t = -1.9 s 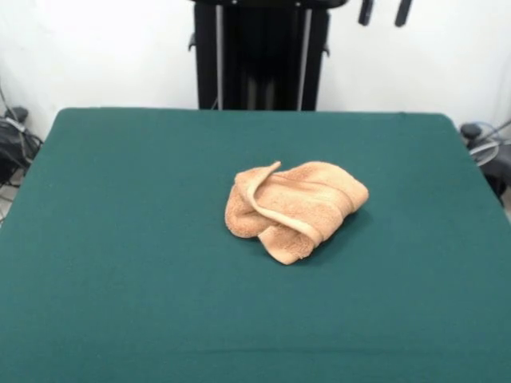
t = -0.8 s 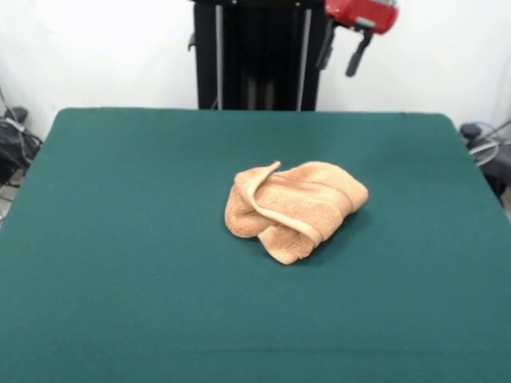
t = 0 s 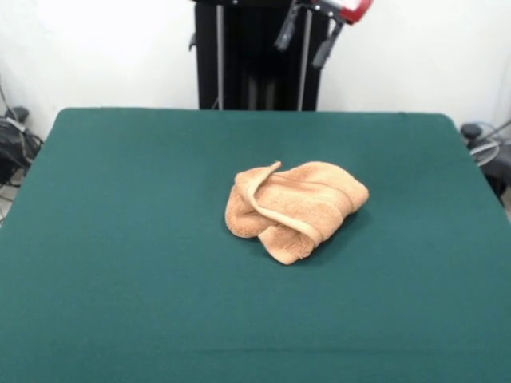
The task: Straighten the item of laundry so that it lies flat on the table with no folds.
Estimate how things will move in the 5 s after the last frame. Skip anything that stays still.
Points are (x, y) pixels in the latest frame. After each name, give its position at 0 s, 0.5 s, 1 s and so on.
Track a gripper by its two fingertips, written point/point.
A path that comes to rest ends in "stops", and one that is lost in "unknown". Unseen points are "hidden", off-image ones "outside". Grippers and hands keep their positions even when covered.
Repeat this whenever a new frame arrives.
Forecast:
red robot gripper: (280, 49)/(317, 66) (272, 58)/(306, 76) (266, 68)/(298, 87) (263, 77)/(293, 95) (261, 84)/(290, 100) (258, 88)/(286, 105) (255, 92)/(283, 107) (263, 97)/(291, 111) (276, 100)/(305, 113) (283, 102)/(314, 114) (267, 95)/(300, 110)

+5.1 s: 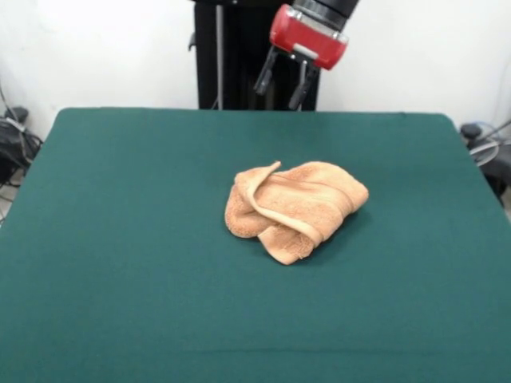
red robot gripper: (259, 93)/(293, 108) (252, 89)/(288, 106) (255, 104)/(298, 120) (263, 115)/(307, 132) (275, 127)/(319, 141) (283, 143)/(324, 153) (282, 153)/(320, 161) (281, 155)/(316, 164) (276, 148)/(312, 158) (262, 136)/(297, 147) (255, 133)/(291, 146)

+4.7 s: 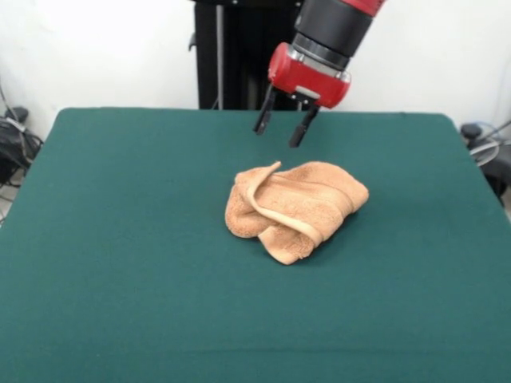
red robot gripper: (259, 133)/(294, 146) (253, 132)/(289, 146) (253, 135)/(289, 148) (253, 141)/(289, 153) (253, 148)/(288, 158) (257, 157)/(290, 165) (264, 163)/(298, 170) (266, 162)/(301, 169) (270, 153)/(304, 161) (274, 137)/(310, 146) (275, 130)/(312, 140)

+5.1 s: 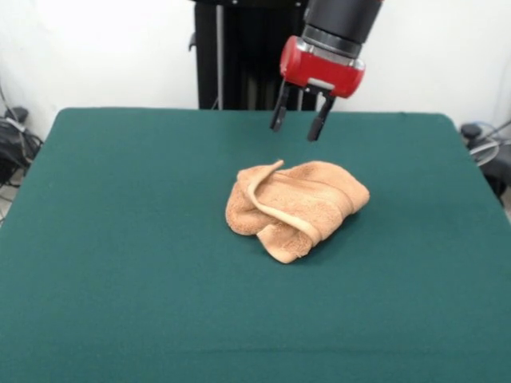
red robot gripper: (275, 129)/(312, 140) (277, 129)/(314, 139) (278, 129)/(315, 139) (277, 137)/(314, 146) (273, 148)/(308, 157) (262, 153)/(297, 162) (254, 153)/(288, 162) (252, 156)/(286, 164) stops

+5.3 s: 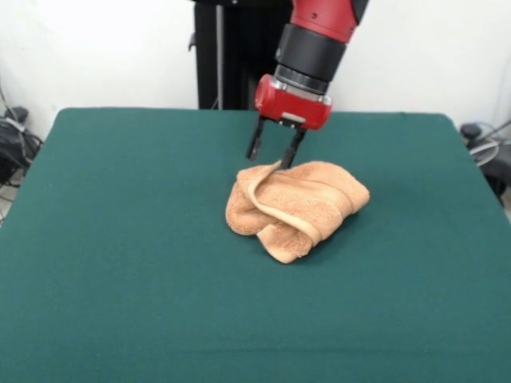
red robot gripper: (251, 158)/(285, 168) (253, 160)/(287, 168) (257, 161)/(291, 169) (259, 162)/(294, 169) (259, 163)/(294, 170) (262, 163)/(291, 169) (270, 165)/(284, 169) (273, 166)/(281, 168) (275, 154)/(284, 156) (274, 114)/(283, 116) (284, 117)/(294, 120)

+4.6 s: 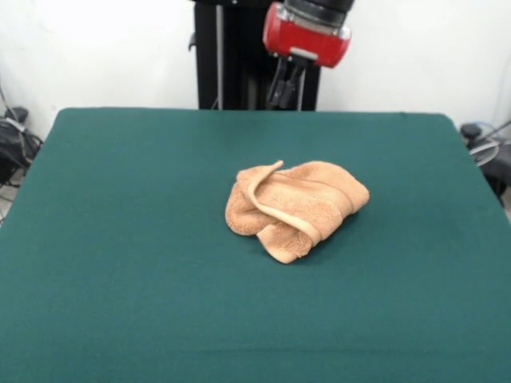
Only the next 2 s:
red robot gripper: (273, 104)/(283, 106) (287, 120)/(297, 124) (315, 87)/(325, 89) (342, 38)/(351, 40) (361, 22)/(370, 23)

